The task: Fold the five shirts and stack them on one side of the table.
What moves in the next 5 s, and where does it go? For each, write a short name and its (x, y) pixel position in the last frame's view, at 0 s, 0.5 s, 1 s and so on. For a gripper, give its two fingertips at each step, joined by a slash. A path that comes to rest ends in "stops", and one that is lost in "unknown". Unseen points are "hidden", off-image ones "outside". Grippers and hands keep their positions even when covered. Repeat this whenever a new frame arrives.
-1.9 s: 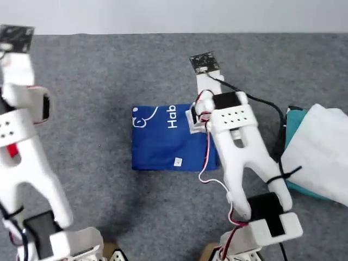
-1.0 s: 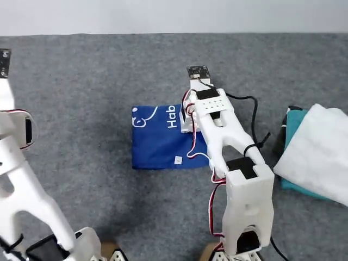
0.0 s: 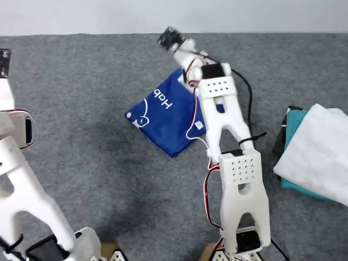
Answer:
blue printed shirt: (177, 111) (177, 111) (177, 111) (177, 111) (178, 109) (174, 110) (199, 88) (245, 91) (295, 117) (318, 137) (324, 149)
left gripper: (23, 128)/(16, 128) (27, 130)/(20, 130) (33, 130)/(26, 130) (38, 128)/(32, 127) (38, 128)/(32, 127) (38, 128)/(32, 127) (38, 128)/(32, 127) (38, 128)/(32, 127) (38, 128)/(32, 127) (38, 128)/(32, 127) (41, 130)/(34, 129)
right gripper: (189, 84)/(194, 81) (195, 81)/(203, 81) (190, 82)/(203, 88) (176, 92)/(195, 104) (180, 102)/(194, 111) (184, 101)/(190, 105) (210, 71)/(214, 73) (258, 62)/(263, 64) (307, 89)/(311, 91) (334, 111)/(338, 114) (343, 132)/(346, 135)

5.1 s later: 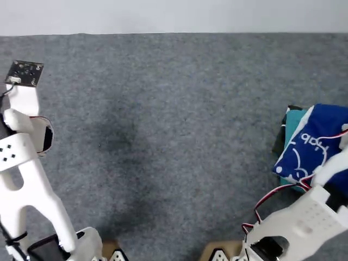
red shirt: hidden hidden hidden hidden hidden (5, 142) (5, 142) (3, 131) (24, 82) (134, 86) (136, 121)
left gripper: (41, 131)/(35, 130) (47, 130)/(40, 128) (48, 129)/(41, 128) (48, 129)/(41, 128) (39, 140)/(28, 138) (23, 154)/(7, 148) (19, 152)/(3, 139) (15, 131)/(8, 126) (32, 74)/(27, 72) (107, 41)/(102, 38) (62, 99)/(50, 91)
right gripper: (344, 136)/(347, 139) (339, 126)/(347, 133) (323, 119)/(337, 125) (309, 113)/(322, 117) (304, 115)/(317, 119) (295, 136)/(307, 139) (292, 144)/(303, 146) (280, 139)/(292, 140) (278, 137)/(290, 138) (274, 144)/(286, 144) (248, 144)/(259, 141)

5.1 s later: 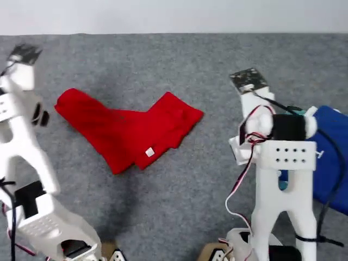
red shirt: (130, 129) (130, 129) (130, 129) (130, 129) (129, 128) (125, 126) (112, 127) (103, 129) (103, 130) (105, 129) (108, 127)
left gripper: (46, 115)/(33, 106) (86, 125)/(73, 110) (123, 158)/(113, 142) (128, 168)/(119, 154) (113, 152)/(106, 142) (89, 120)/(84, 115) (52, 121)/(49, 118) (36, 136)/(33, 132) (41, 137)/(38, 134) (44, 136)/(41, 133) (44, 135)/(41, 132)
right gripper: (242, 144)/(253, 140) (233, 147)/(243, 142) (242, 146)/(253, 142) (252, 148)/(263, 144) (256, 145)/(268, 141) (260, 136)/(272, 133) (230, 122)/(243, 116) (179, 107)/(194, 99) (148, 109)/(160, 102) (140, 99)/(147, 94) (148, 80)/(152, 77)

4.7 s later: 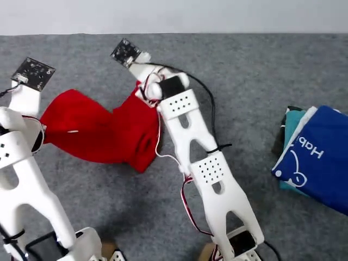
red shirt: (106, 128) (109, 126) (122, 108) (136, 89) (164, 104) (171, 131) (138, 158) (122, 173) (125, 176) stops
left gripper: (44, 136)/(41, 133) (43, 134)/(41, 131) (36, 107)/(33, 104) (29, 79)/(25, 76) (12, 71)/(9, 69) (9, 80)/(6, 77) (35, 93)/(31, 90) (52, 114)/(48, 111) (54, 135)/(50, 132) (52, 136)/(48, 133) (51, 137)/(47, 133)
right gripper: (140, 89)/(144, 86) (153, 74)/(157, 71) (190, 49)/(195, 47) (227, 25)/(233, 23) (297, 44)/(305, 43) (315, 75)/(324, 73) (255, 82)/(269, 68) (207, 89)/(224, 73) (181, 101)/(195, 91) (160, 109)/(171, 102) (140, 118)/(146, 113)

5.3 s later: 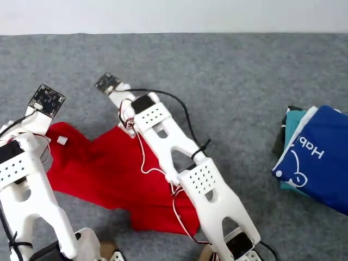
red shirt: (125, 176) (126, 165) (134, 141) (142, 121) (143, 124) (144, 133) (144, 142) (142, 148) (141, 154) (139, 156) (138, 156)
left gripper: (49, 137)/(46, 134) (39, 123)/(35, 120) (46, 94)/(43, 90) (63, 70)/(59, 66) (62, 79)/(59, 76) (58, 96)/(54, 93) (53, 113)/(49, 110) (53, 128)/(50, 125) (53, 143)/(50, 139) (36, 135)/(29, 122) (7, 127)/(5, 116)
right gripper: (127, 123)/(132, 119) (135, 93)/(139, 89) (166, 50)/(170, 47) (181, 24)/(185, 21) (185, 38)/(188, 34) (187, 60)/(190, 57) (189, 83)/(192, 79) (188, 122)/(191, 118) (188, 161)/(190, 156) (176, 156)/(182, 146) (161, 154)/(168, 146)

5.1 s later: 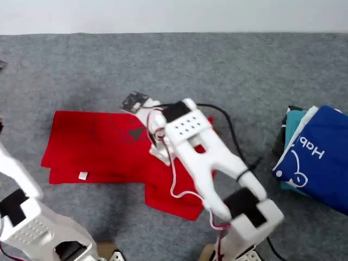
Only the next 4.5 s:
left gripper: (1, 126)/(0, 115) outside outside outside (128, 150)/(123, 136) (163, 190)/(163, 174) (166, 182)/(166, 168) (166, 173)/(166, 163) (162, 175)/(163, 161) (164, 173)/(164, 161)
right gripper: (158, 154)/(165, 147) (155, 152)/(163, 144) (153, 150)/(161, 141) (197, 138)/(206, 130) (270, 119)/(283, 115) (285, 150)/(297, 147) (283, 152)/(296, 149) stops

